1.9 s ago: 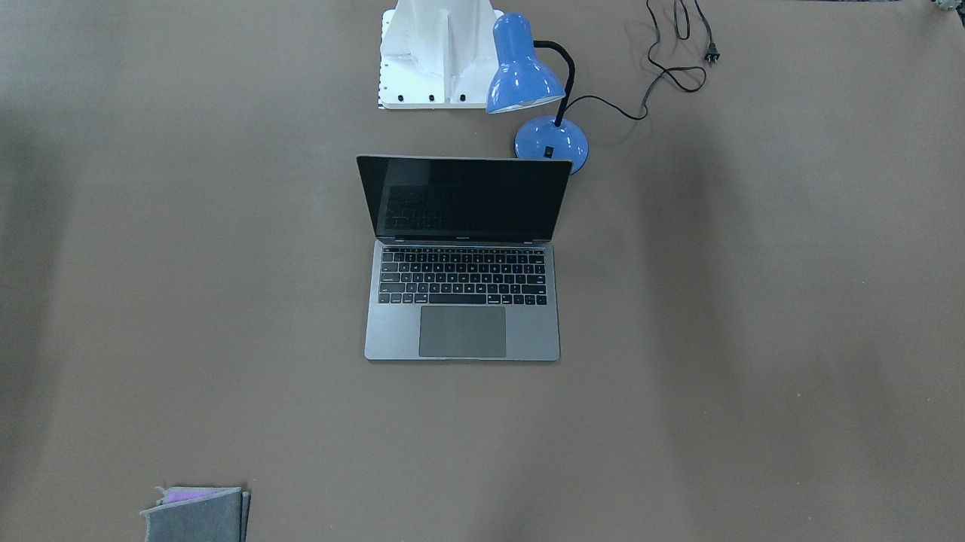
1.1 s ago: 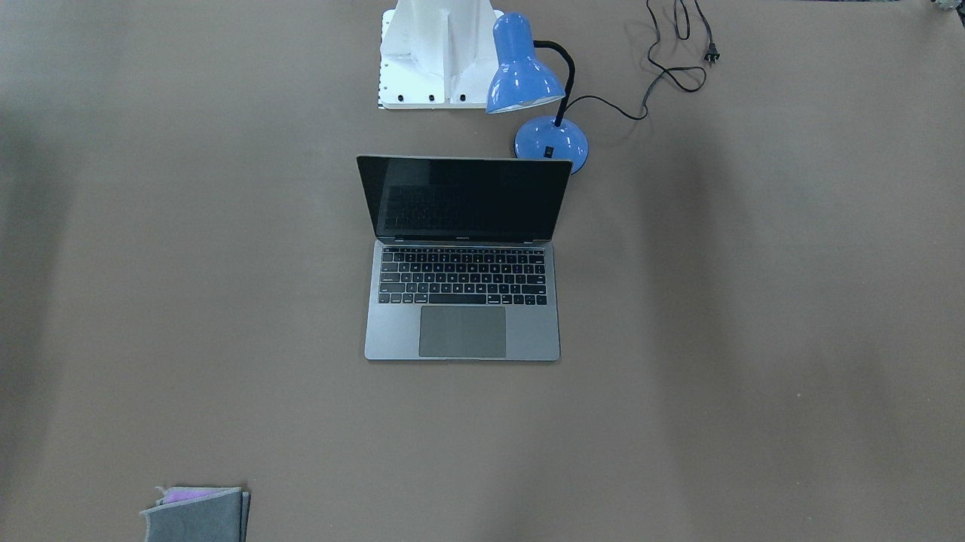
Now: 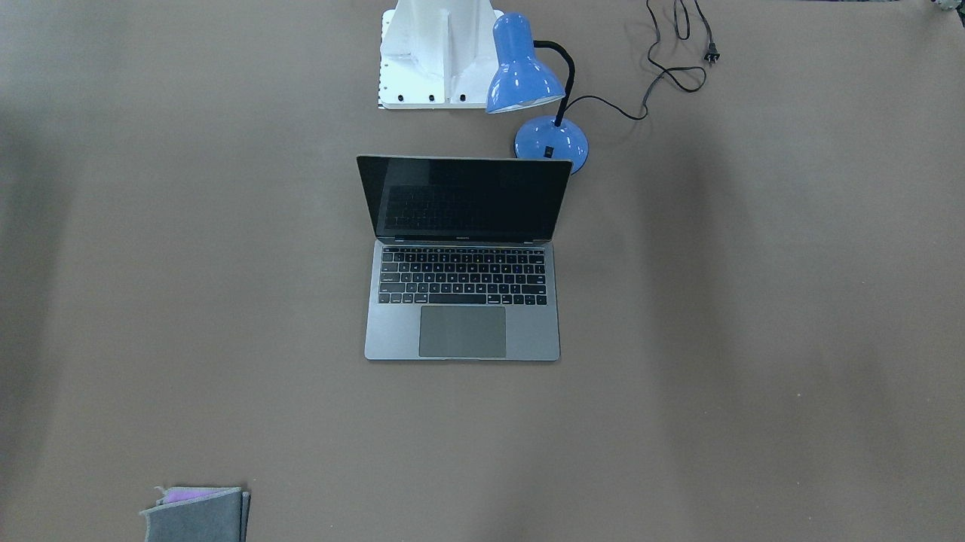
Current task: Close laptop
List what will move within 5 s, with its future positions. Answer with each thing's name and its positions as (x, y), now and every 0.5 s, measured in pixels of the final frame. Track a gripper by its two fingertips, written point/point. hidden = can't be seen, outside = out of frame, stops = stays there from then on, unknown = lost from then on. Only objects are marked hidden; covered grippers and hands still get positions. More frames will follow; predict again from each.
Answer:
robot's left gripper: outside outside/(961, 244) outside/(913, 275) (811, 284)/(772, 281) (698, 240)/(697, 239) (628, 195)/(628, 195) (593, 169)/(593, 169) (575, 156)/(575, 156) (549, 147)/(549, 147) (533, 146)/(533, 146) (524, 153)/(524, 153)
robot's right gripper: outside outside outside (84, 313)/(32, 322) (186, 250)/(172, 255) (262, 187)/(262, 187) (308, 150)/(308, 150) (338, 135)/(338, 135) (356, 137)/(356, 137) (372, 153)/(372, 153) (370, 166)/(370, 166)

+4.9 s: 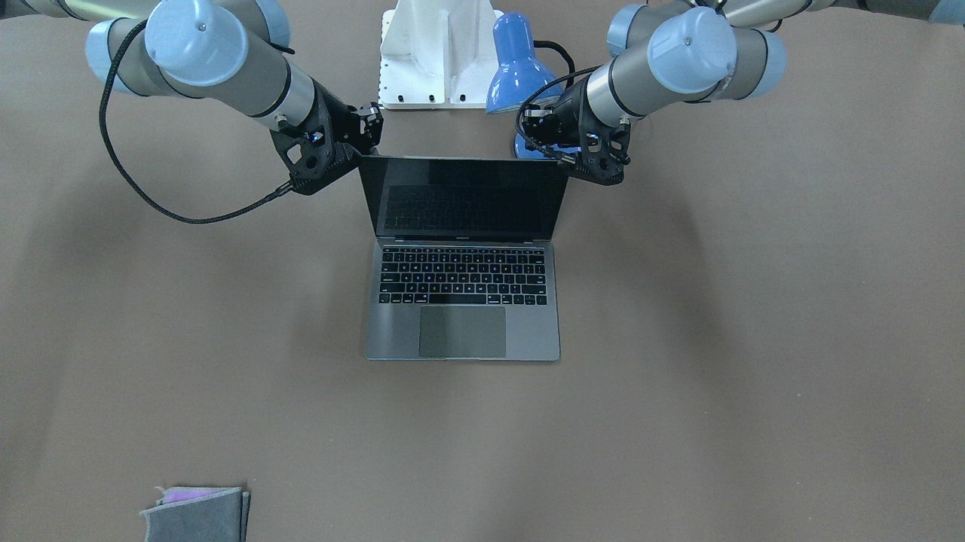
silver laptop: (463, 257) (463, 274) (463, 291) stops
robot's left gripper: (525, 148)/(525, 148) (526, 177)/(526, 177) (542, 221)/(542, 221) (542, 249)/(542, 249) (532, 278)/(532, 278) (528, 334)/(528, 334) (528, 339)/(528, 339) (522, 335)/(522, 335) (561, 340)/(549, 339) (774, 338)/(725, 333) (959, 304)/(906, 294)
robot's right gripper: (372, 163)/(372, 163) (368, 172)/(368, 172) (383, 196)/(383, 196) (384, 249)/(384, 249) (392, 298)/(392, 298) (400, 317)/(400, 317) (406, 343)/(406, 343) (408, 345)/(408, 345) (396, 339)/(394, 339) (305, 344)/(260, 352) (133, 315)/(55, 328)

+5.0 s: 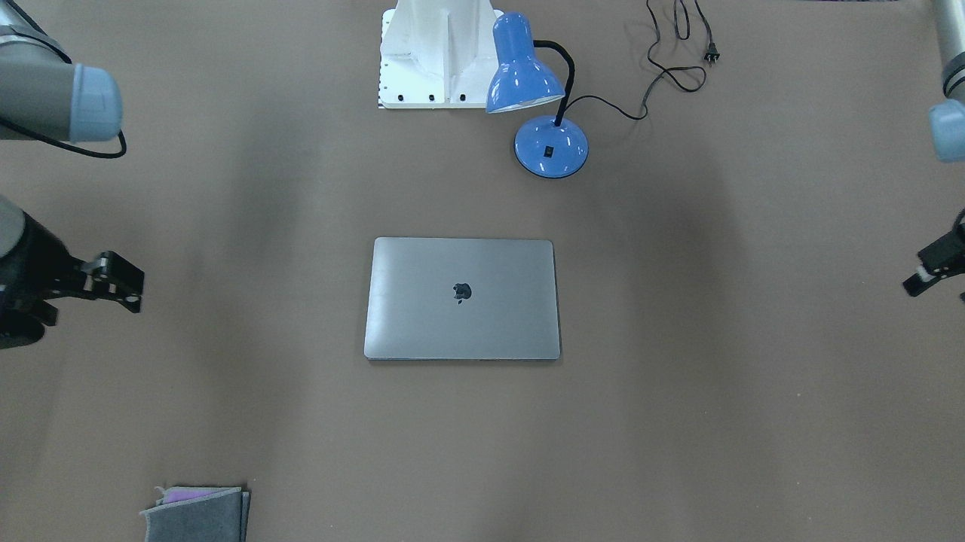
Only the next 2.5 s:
robot's left gripper: (959, 304)/(906, 294) outside outside outside outside outside
robot's right gripper: (133, 315)/(55, 328) outside outside outside stops

